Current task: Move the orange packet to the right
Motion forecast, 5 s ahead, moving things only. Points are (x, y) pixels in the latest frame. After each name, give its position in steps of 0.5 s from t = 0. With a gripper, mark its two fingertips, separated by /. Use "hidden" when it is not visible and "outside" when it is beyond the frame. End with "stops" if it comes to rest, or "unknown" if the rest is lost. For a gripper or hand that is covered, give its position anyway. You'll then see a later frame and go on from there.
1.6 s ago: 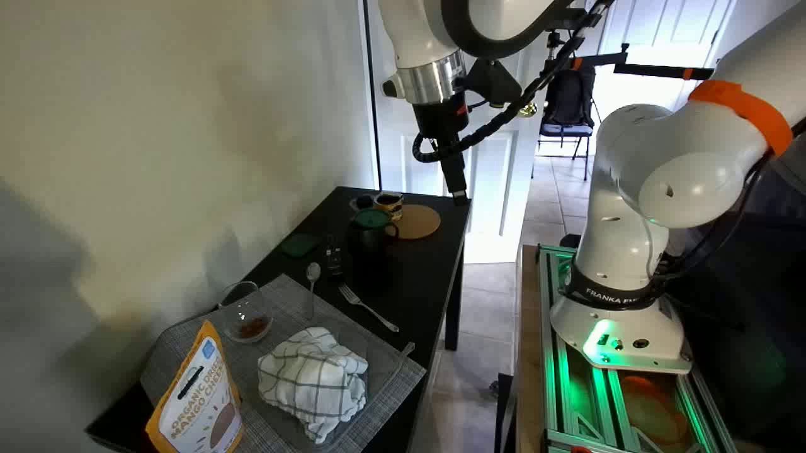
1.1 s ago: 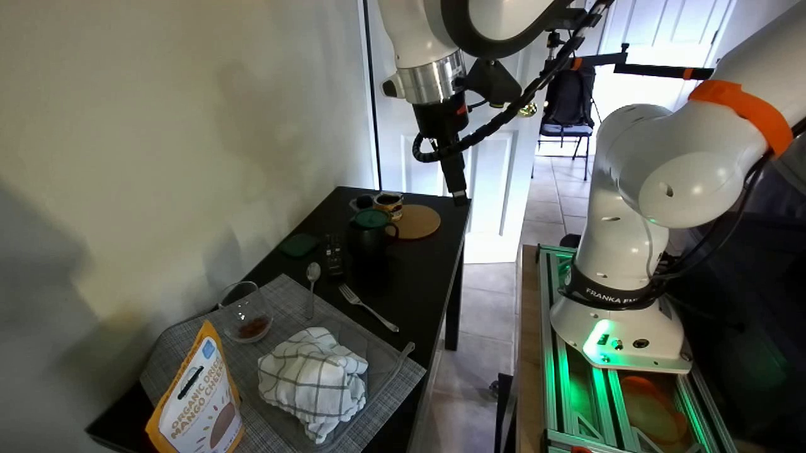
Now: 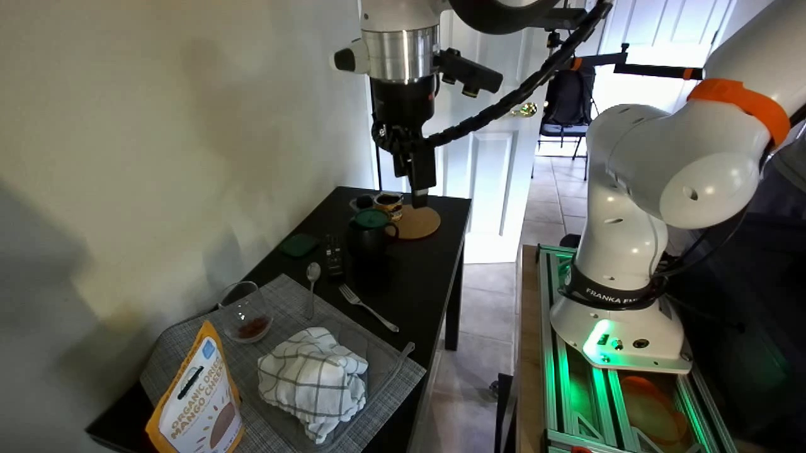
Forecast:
orange dried mango packet: (198, 404) (198, 404) (198, 404) (198, 404) (198, 404) (198, 404) (198, 404) (198, 404) (196, 406) (187, 404) (177, 319)
gripper: (402, 176)/(419, 205) (348, 176)/(384, 199) (314, 191)/(358, 210) (265, 201)/(318, 223) (158, 285)/(232, 301) (163, 335)/(236, 331) (181, 341)/(241, 333) (167, 367)/(215, 359) (183, 378)/(187, 377) (172, 371)/(174, 370) (91, 247)/(94, 247)

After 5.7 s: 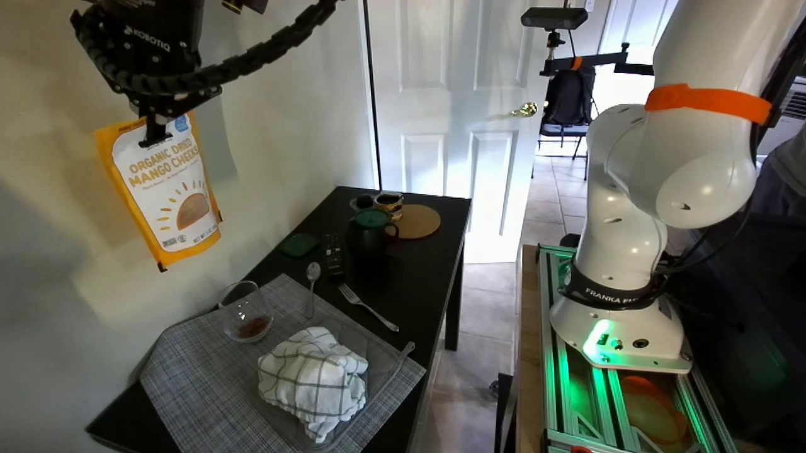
orange dried mango packet: (162, 186) (222, 143) (249, 143) (273, 178) (271, 181) (265, 214) (257, 237) (259, 248) (267, 248) stops
gripper: (152, 133)/(154, 134) (217, 97)/(219, 97) (245, 105)/(246, 105) (269, 143)/(271, 144) (266, 147)/(267, 148) (260, 181)/(261, 182) (256, 207)/(257, 208) (255, 218)/(256, 219) (254, 216)/(262, 221) (227, 195)/(257, 214) (225, 200)/(270, 223)

